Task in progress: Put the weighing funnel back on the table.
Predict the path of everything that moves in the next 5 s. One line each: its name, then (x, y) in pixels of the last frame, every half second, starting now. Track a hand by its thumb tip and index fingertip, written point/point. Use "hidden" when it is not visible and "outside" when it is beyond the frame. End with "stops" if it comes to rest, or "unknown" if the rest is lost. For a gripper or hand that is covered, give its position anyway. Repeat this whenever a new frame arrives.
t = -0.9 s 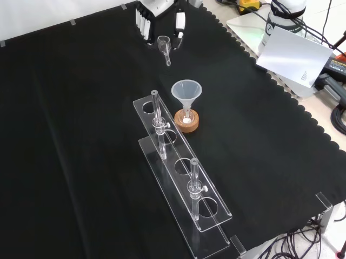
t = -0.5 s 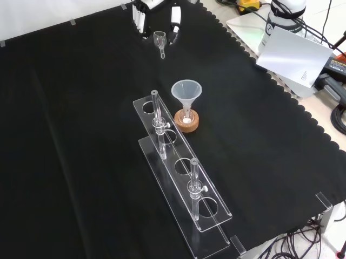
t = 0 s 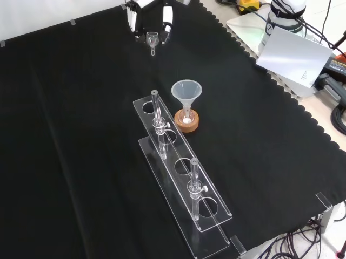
clear glass weighing funnel: (152, 41) (144, 44) (135, 59) (130, 65) (129, 72) (129, 79) (128, 85) (128, 87) (128, 89) (128, 92) (127, 93)
white and black robot hand: (163, 43)/(141, 40) (155, 46)/(134, 43) (145, 61)/(125, 57) (139, 66)/(121, 63) (139, 73)/(120, 70) (138, 79)/(120, 77) (137, 85)/(120, 83) (137, 87)/(120, 85) (137, 89)/(120, 87) (137, 91)/(119, 90) (136, 92)/(116, 92)

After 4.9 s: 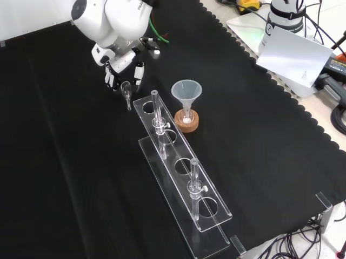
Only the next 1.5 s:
white and black robot hand: (136, 92)/(117, 92) (139, 92)/(111, 96) (141, 81)/(109, 81) (142, 71)/(107, 70)

